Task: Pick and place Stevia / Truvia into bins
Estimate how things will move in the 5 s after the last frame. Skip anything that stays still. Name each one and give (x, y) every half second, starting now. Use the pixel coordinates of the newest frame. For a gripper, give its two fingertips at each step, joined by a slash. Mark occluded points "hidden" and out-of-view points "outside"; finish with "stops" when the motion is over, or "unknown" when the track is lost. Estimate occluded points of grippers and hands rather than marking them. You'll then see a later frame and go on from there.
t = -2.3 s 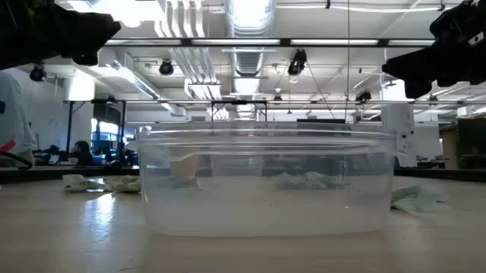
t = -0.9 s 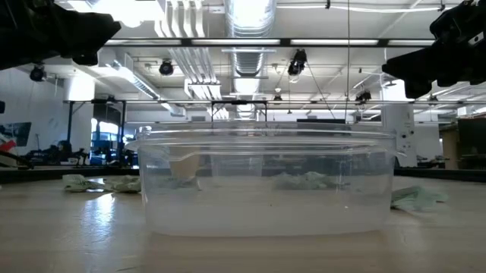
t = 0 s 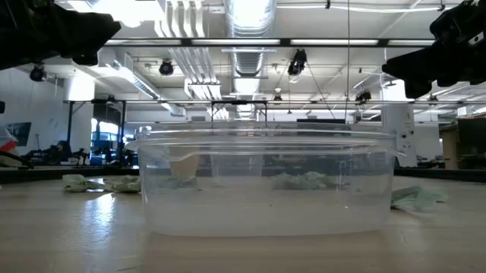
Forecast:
green sweetener packet: (75, 182) (75, 182) (75, 182) (75, 182) (75, 182) (75, 182) (75, 182) (75, 182) (75, 182) (76, 183) (101, 160)
robot's left gripper: (122, 32)/(116, 27) (122, 34)/(115, 25) (125, 41)/(119, 32) (140, 19)/(135, 10) (145, 10)/(141, 0) (168, 52)/(165, 45) (166, 83)/(162, 81) (133, 117)/(127, 115) (76, 164)/(62, 164) (80, 184)/(65, 187) (83, 170)/(81, 170)
robot's right gripper: (386, 66)/(382, 69) (386, 66)/(382, 70) (385, 62)/(382, 66) (396, 3)/(391, 8) outside (334, 91)/(334, 90) (324, 124)/(323, 123) (323, 120)/(320, 119) (330, 127)/(325, 126) stops

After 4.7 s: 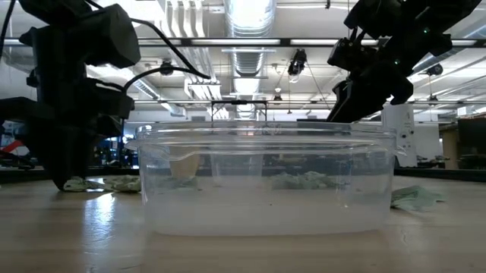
green sweetener packet: (76, 183) (118, 145) (160, 108) (197, 81) (216, 94) (212, 150) (207, 189) stops
robot's left gripper: (77, 185)/(68, 187) (97, 149)/(96, 149) (164, 104)/(164, 104) (203, 78)/(203, 78) (223, 104)/(221, 102) (230, 107)/(214, 100) (206, 91)/(192, 86) (166, 68)/(155, 62) (163, 75)/(152, 70) stops
robot's right gripper: (329, 129)/(325, 129) (332, 133)/(328, 132) (330, 132)/(326, 132) (328, 131)/(325, 130) (329, 130)/(326, 131) (329, 131)/(326, 131) (330, 154)/(326, 154) (315, 169)/(312, 169) (314, 171)/(311, 171) (314, 179)/(310, 178) (306, 174)/(302, 175)

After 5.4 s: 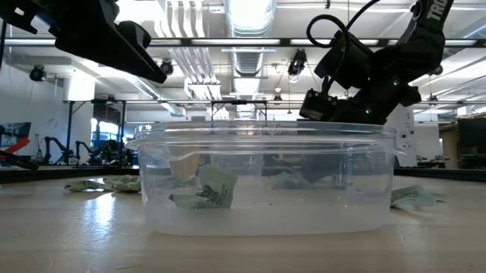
green sweetener packet: (125, 185) (125, 185) (125, 185) (125, 185) (125, 185) (125, 185) (125, 185) (128, 186) (137, 151) (175, 78) (214, 111)
pale sweetener packet: (305, 180) (299, 178) (316, 149) (272, 138) (245, 138) hidden hidden hidden hidden hidden hidden
robot's left gripper: (162, 76)/(151, 72) (160, 81)/(149, 77) (160, 82)/(149, 78) (161, 80)/(150, 76) (159, 82)/(148, 78) (145, 102)/(133, 101) (136, 153)/(126, 160) (137, 183)/(127, 190) (136, 169)/(135, 170) (183, 59)/(183, 59) (215, 123)/(215, 123)
robot's right gripper: (304, 187)/(302, 187) (301, 183)/(300, 183) (302, 158)/(302, 158) (255, 107)/(255, 107) (238, 138)/(238, 138) (245, 127)/(245, 127) (287, 103)/(283, 105) (327, 79)/(322, 83) (336, 81)/(332, 85) (338, 86)/(334, 89) (340, 93)/(337, 96)

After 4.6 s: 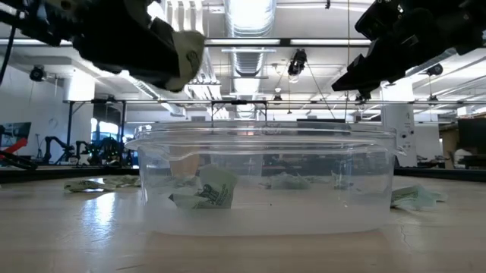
green sweetener packet: (185, 61) (216, 131) (224, 192) (229, 195) (230, 196) (230, 196) (230, 196) stops
pale sweetener packet: (340, 181) (340, 181) (340, 181) (340, 181) (340, 181) (340, 181) (331, 173) (292, 133) (252, 122) (245, 130) hidden
robot's left gripper: (189, 74)/(189, 74) (220, 128)/(220, 128) (234, 115)/(216, 109) (194, 74)/(174, 61) (184, 83)/(166, 72) (182, 88)/(165, 77) (183, 88)/(166, 79) (176, 99)/(158, 91) (140, 131)/(123, 126) (123, 113)/(106, 108) (104, 134)/(96, 137)
robot's right gripper: (337, 86)/(334, 89) (343, 96)/(339, 100) (372, 120)/(363, 126) (387, 130)/(374, 132) (345, 165)/(340, 164) (343, 181)/(336, 181) (332, 174)/(331, 174) (292, 135)/(292, 135) (253, 113)/(253, 113) (237, 132)/(237, 132) (241, 123)/(242, 122)

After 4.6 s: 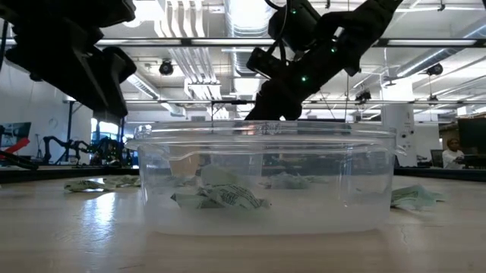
green sweetener packet: (234, 196) (234, 196) (234, 196) (234, 196) (234, 196) (234, 196) (234, 196) (237, 196) (241, 196) stops
green sweetener packet: (89, 186) (89, 186) (89, 186) (89, 186) (93, 183) (146, 91) (195, 52) (209, 96) (209, 152) (210, 197) (210, 197)
robot's left gripper: (123, 112)/(107, 107) (100, 140)/(93, 143) (81, 169)/(74, 173) (72, 185)/(65, 187) (72, 184)/(71, 184) (138, 110)/(138, 110) (168, 86)/(168, 86) (199, 110)/(195, 108) (206, 107)/(179, 95) (183, 84)/(166, 72) (168, 114)/(160, 112)
robot's right gripper: (237, 133)/(238, 132) (243, 121)/(244, 120) (260, 110)/(259, 110) (277, 85)/(276, 86) (295, 101)/(293, 102) (324, 145)/(323, 144) (329, 151)/(328, 151) (329, 151)/(328, 151) (335, 152)/(333, 153) (323, 151)/(324, 149) (321, 174)/(322, 171)

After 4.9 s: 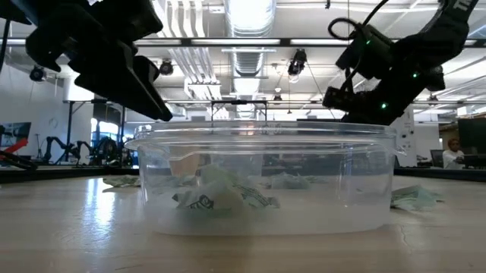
pale sweetener packet: (314, 180) (313, 168) (312, 155) (302, 142) (257, 122) hidden hidden hidden hidden hidden hidden
robot's left gripper: (168, 115)/(159, 113) (165, 115)/(157, 113) (165, 116)/(156, 114) (164, 117)/(156, 115) (164, 117)/(156, 115) (163, 117)/(154, 115) (159, 121)/(150, 118) (158, 164)/(149, 172) (159, 173)/(154, 178) (152, 179)/(149, 182) (150, 182)/(149, 183)
robot's right gripper: (324, 171)/(324, 168) (314, 183)/(316, 180) (321, 176)/(321, 176) (291, 125)/(291, 125) (264, 113)/(264, 113) (243, 129)/(243, 129) (243, 127)/(243, 128) (246, 104)/(245, 105) (262, 107)/(260, 108) (266, 109)/(264, 110) (270, 114)/(268, 115)

